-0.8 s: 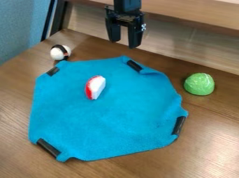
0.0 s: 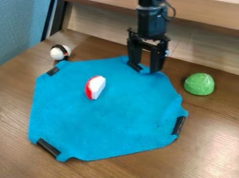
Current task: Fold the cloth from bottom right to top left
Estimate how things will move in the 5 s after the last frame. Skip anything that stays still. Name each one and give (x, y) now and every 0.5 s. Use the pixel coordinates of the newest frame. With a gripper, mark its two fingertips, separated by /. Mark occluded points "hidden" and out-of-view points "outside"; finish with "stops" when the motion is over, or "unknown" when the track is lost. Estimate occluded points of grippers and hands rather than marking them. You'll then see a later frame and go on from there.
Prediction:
blue cloth with black tabs: (104, 108) (104, 108) (104, 108) (104, 108) (103, 108) (99, 106) (96, 105) (92, 101) (88, 97) (84, 94) (83, 95)
red and white toy sushi: (95, 87) (95, 87) (95, 87) (95, 87) (96, 88) (98, 89) (100, 90) hidden hidden hidden hidden
black robot gripper: (134, 64)/(155, 72) (150, 88)/(174, 102) (156, 107)/(182, 121) (156, 117)/(183, 130) (155, 120)/(181, 132) (155, 113)/(173, 122) (154, 105)/(164, 111) (136, 93)/(142, 97) (105, 77)/(110, 79) (79, 67)/(83, 68) (79, 80)/(83, 82)

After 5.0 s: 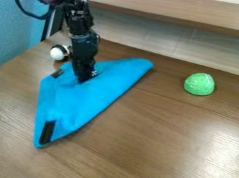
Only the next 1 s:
blue cloth with black tabs: (83, 95) (87, 97) (90, 99)
black robot gripper: (79, 80)/(83, 82) (80, 80)/(86, 82) (69, 65)/(82, 67)

